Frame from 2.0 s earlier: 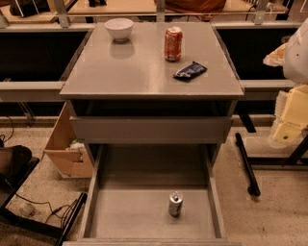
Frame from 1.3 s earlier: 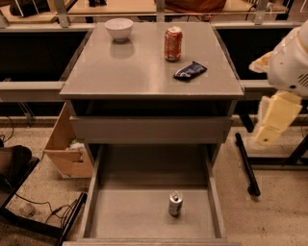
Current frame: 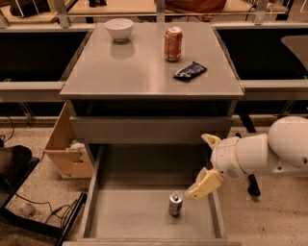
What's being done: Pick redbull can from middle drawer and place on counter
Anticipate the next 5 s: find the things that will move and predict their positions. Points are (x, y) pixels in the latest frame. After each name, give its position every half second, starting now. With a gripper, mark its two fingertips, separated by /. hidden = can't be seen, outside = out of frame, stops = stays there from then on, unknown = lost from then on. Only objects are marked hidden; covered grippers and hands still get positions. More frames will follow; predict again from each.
robot gripper with yellow fingers: (203, 136)/(186, 195) (203, 133)/(185, 192) (201, 137)/(186, 195) (200, 142)/(190, 199) (199, 147)/(192, 202) (198, 150)/(191, 203) (194, 152)/(189, 203) (189, 160)/(187, 209) (184, 168)/(184, 216) (174, 179)/(175, 216) (168, 190)/(170, 212)

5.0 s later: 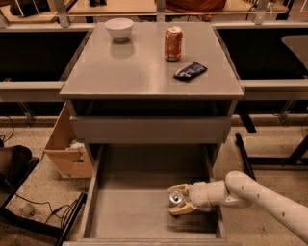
silver and blue Red Bull can: (176, 204) (176, 202) (178, 186) (176, 157) (165, 113) (157, 99) (149, 90) (131, 72) (126, 60) (125, 53) (124, 55)
robot gripper with yellow fingers: (168, 190)/(170, 212) (169, 191)/(170, 207) (170, 176)/(171, 191) (166, 147)/(168, 162) (153, 99)/(155, 118) (145, 84)/(146, 105) (137, 75)/(139, 95) (121, 58)/(123, 76) (116, 45)/(117, 60) (116, 38)/(116, 49) (115, 40)/(114, 49)

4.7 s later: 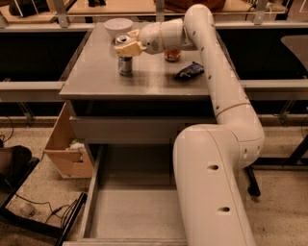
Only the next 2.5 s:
robot gripper with yellow fingers: (115, 39)/(115, 49) (114, 40)/(114, 49) (114, 41)/(113, 51) (116, 39)/(113, 55) (125, 33)/(117, 64) (145, 22)/(136, 53)

